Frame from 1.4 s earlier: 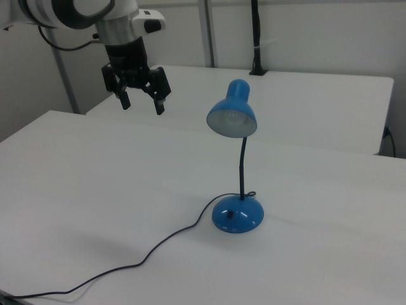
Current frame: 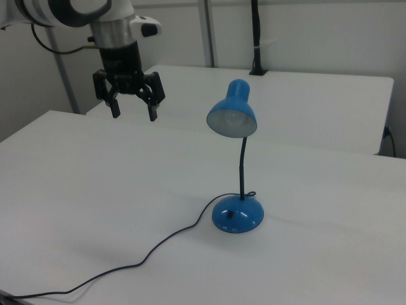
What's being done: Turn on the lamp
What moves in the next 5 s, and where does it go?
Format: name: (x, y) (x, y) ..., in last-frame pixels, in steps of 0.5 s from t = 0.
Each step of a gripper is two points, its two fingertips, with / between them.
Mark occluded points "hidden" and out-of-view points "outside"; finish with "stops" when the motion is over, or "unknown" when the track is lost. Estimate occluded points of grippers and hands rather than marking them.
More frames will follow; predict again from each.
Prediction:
gripper: (154, 120)/(120, 117) (166, 149)/(128, 150) (177, 187)/(163, 185) (198, 204)/(198, 204) (218, 206)/(218, 206) (226, 209)/(226, 209) (230, 207)/(229, 207) (230, 209)/(230, 209) (234, 210)/(234, 210) (233, 207)/(232, 207) (212, 222)/(211, 222)

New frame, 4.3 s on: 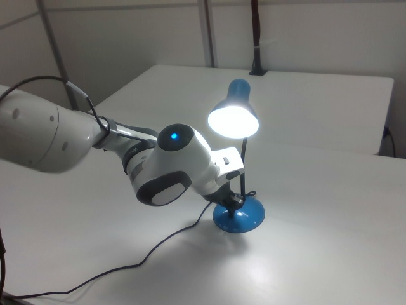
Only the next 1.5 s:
gripper: (234, 210)/(234, 210) (221, 211)/(220, 211) (185, 200)/(184, 199) (157, 136)/(141, 132)

